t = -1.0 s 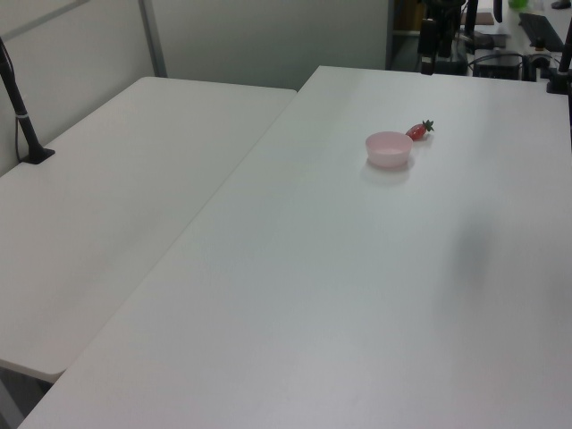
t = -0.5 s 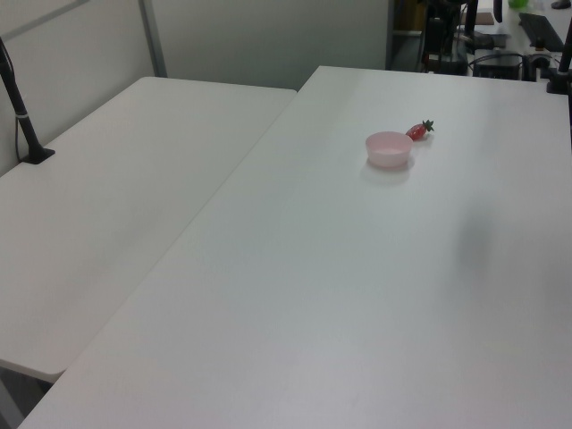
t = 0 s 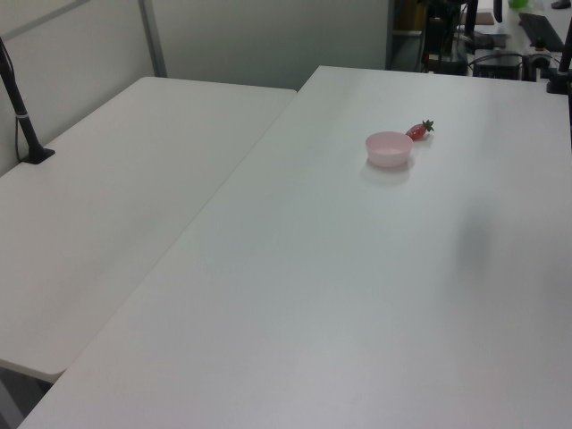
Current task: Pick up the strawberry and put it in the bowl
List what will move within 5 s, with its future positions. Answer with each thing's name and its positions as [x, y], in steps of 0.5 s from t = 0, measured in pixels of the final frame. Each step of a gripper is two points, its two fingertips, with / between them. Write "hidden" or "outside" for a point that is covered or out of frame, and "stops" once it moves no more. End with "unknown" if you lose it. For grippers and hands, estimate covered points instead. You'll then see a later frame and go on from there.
red strawberry: [418, 131] [418, 131] [418, 131] [418, 131] [418, 131] [418, 131] [420, 125] [407, 115] [393, 151] [391, 156] [391, 156]
gripper: [446, 53]/[434, 70] [443, 44]/[440, 62] [429, 61]/[425, 80] [423, 92]/[425, 113] [415, 116]/[420, 136] [410, 129]/[413, 141] [413, 124]/[414, 133] [396, 115]/[397, 123] [379, 135]/[379, 141] [379, 126]/[377, 142] [412, 72]/[404, 90]

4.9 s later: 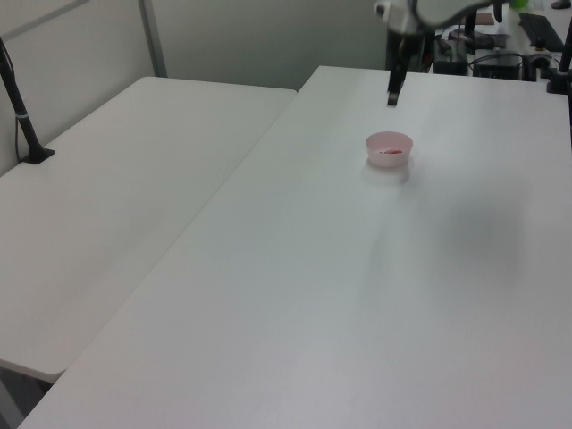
gripper: [399, 86]/[393, 104] [442, 47]/[431, 61] [449, 49]/[439, 65] [438, 44]/[431, 59] stops

